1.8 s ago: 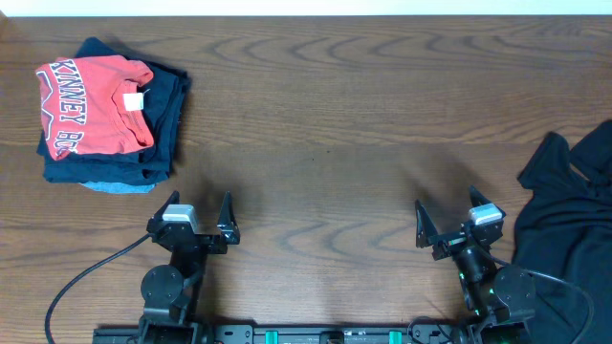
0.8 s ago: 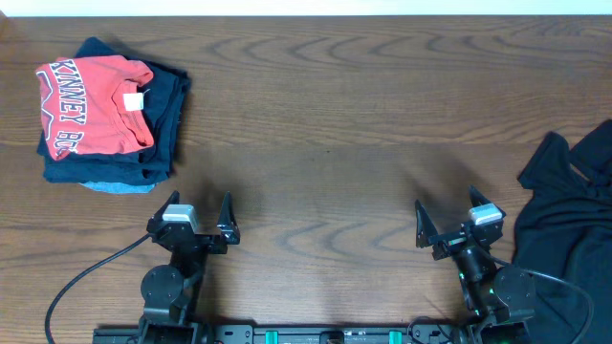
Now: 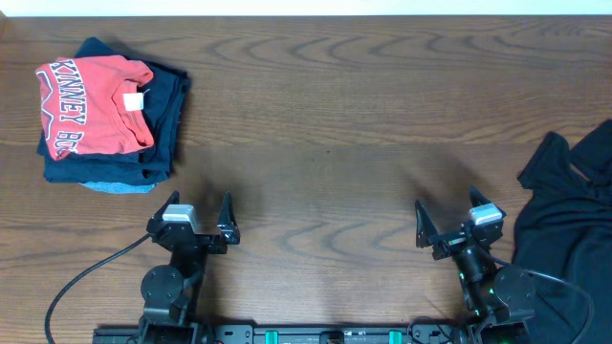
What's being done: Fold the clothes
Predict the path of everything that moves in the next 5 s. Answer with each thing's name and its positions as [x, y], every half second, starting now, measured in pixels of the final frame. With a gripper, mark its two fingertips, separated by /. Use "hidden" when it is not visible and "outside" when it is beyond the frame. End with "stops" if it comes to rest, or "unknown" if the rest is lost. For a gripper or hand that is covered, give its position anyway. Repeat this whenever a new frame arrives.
black T-shirt: [578, 239] [578, 239] [578, 239] [578, 239] [578, 239] [578, 239] [574, 232] [556, 195] [496, 180] [439, 172] [430, 173]
robot's left gripper: [179, 193]/[228, 195] [179, 193]/[228, 195] [187, 191]/[235, 197] [180, 186]/[231, 191] [190, 169]/[240, 170] [204, 181]/[252, 181] [205, 181]/[252, 182] [204, 181]/[250, 182] [187, 179]/[237, 179] [226, 170]/[257, 173] [259, 155]/[289, 160]
robot's right gripper: [418, 201]/[466, 188] [418, 201]/[466, 188] [419, 199]/[467, 184] [420, 188]/[469, 177] [405, 149]/[451, 146] [515, 151]/[548, 179] [515, 171]/[536, 189] [479, 143]/[479, 143] [316, 173]/[335, 168] [404, 132]/[432, 136] [471, 151]/[504, 173]

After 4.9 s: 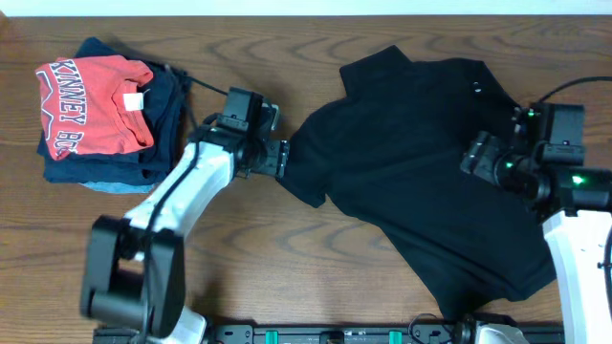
black T-shirt: [435, 172] [409, 175] [383, 178] [385, 176] [406, 171] [424, 163] [424, 163] [361, 182] [357, 184] [357, 184] [400, 172]
robot's left gripper: [257, 154]/[287, 159] [268, 164]/[269, 164] [196, 189]/[197, 188] [185, 174]/[199, 170] [211, 168]/[226, 164] [259, 148]/[285, 153] [271, 157]/[289, 161] [214, 188]/[215, 188] [202, 194]/[222, 191] [200, 175]/[231, 168] [206, 173]/[238, 166]
robot's right gripper: [465, 151]/[498, 171] [473, 153]/[508, 175] [503, 171]/[534, 197] [489, 203]/[505, 215] [550, 138]/[560, 145] [527, 127]/[543, 141] [507, 128]/[526, 142] [505, 166]/[523, 181] [483, 192]/[499, 208] [495, 195]/[495, 195] [562, 134]/[581, 162]

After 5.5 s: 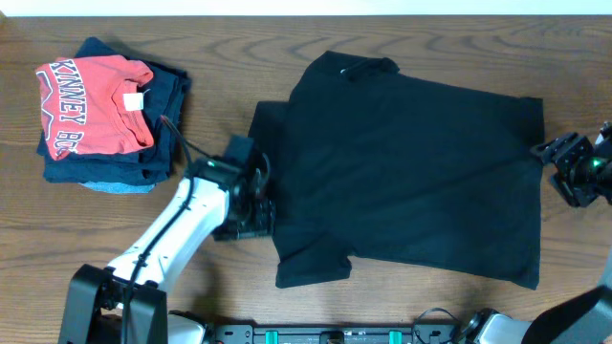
black T-shirt: [400, 172] [400, 172] [400, 172] [399, 172] [394, 177] [388, 183] [394, 168] [398, 160] [398, 160] [391, 162] [373, 169]
robot's left gripper: [240, 237]/[271, 236] [279, 270]/[295, 269] [290, 271]/[291, 270] [285, 253]/[285, 253] [262, 266]/[263, 266] [266, 235]/[267, 235] [285, 168]/[286, 168] [275, 165]/[298, 162] [266, 196]/[291, 196] [251, 212]/[252, 211] [234, 208]/[235, 208]
robot's right gripper: [532, 152]/[549, 178] [516, 191]/[536, 220] [512, 246]/[531, 280] [521, 274]/[522, 276] [532, 259]/[532, 259] [547, 254]/[547, 254] [556, 226]/[556, 226] [541, 197]/[547, 219] [519, 215]/[529, 237] [519, 224]/[531, 246] [497, 238]/[501, 245]

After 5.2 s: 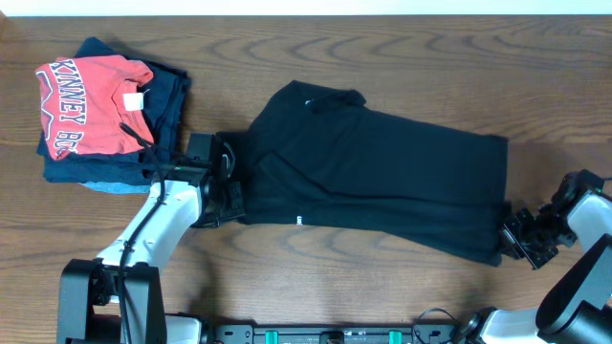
robot's left gripper: [232, 212]/[233, 212] [222, 218]/[245, 213] [243, 176]/[269, 173] [261, 173]/[262, 173] [262, 128]/[264, 128] [245, 147]/[268, 144] [225, 190]/[253, 188] [220, 204]/[248, 202] [222, 207]/[249, 205] [224, 194]/[251, 193] [233, 199]/[234, 199]
robot's right gripper: [499, 249]/[499, 249] [514, 233]/[525, 247] [503, 212]/[513, 225] [503, 209]/[512, 221] [511, 191]/[520, 204] [498, 180]/[513, 197] [497, 208]/[502, 213] [507, 185]/[507, 185] [499, 182]/[511, 197] [492, 222]/[507, 239] [488, 249]/[492, 254]

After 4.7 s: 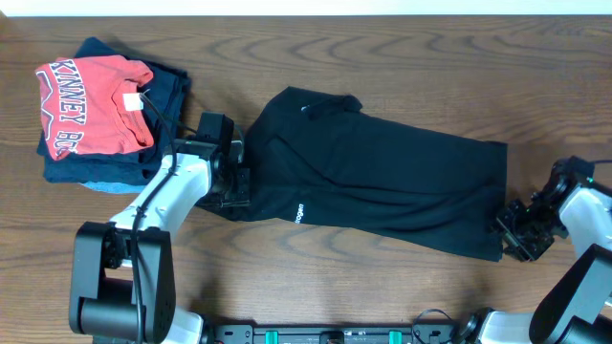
robot's left gripper: [230, 198]/[246, 198] [224, 201]/[229, 201] [228, 192]/[256, 191] [241, 197]/[254, 199] [237, 200]/[251, 202] [233, 202]/[233, 202] [218, 215]/[226, 215] [230, 197]/[242, 197] [276, 204]/[298, 207] [302, 179]/[303, 179] [288, 183]/[311, 184]
robot's right gripper: [487, 232]/[502, 249] [492, 251]/[492, 251] [491, 251]/[492, 252] [492, 251]/[492, 252] [492, 251]/[492, 251] [492, 251]/[492, 252] [495, 257]/[496, 258] [502, 245]/[508, 252] [509, 216]/[522, 232] stops

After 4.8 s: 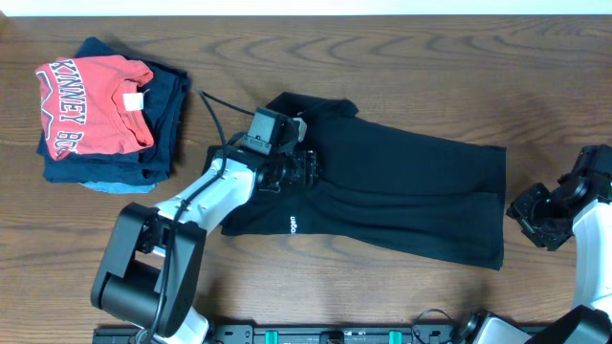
robot's left gripper: [296, 170]/[322, 171] [273, 179]/[277, 179] [273, 172]/[274, 172] [265, 168]/[278, 168] [233, 204]/[261, 206] [231, 207]/[232, 207] [228, 193]/[229, 193] [228, 189]/[229, 189] [220, 182]/[222, 182] [211, 200]/[236, 199] [235, 221]/[237, 221]
robot's right gripper: [509, 212]/[522, 228] [510, 211]/[523, 227] [511, 209]/[524, 225] [511, 208]/[524, 225] [504, 214]/[522, 234] [483, 239]/[498, 257] [478, 260]/[487, 273] [487, 267]/[487, 267] [506, 271]/[506, 271] [512, 272]/[512, 272] [512, 272]/[512, 272]

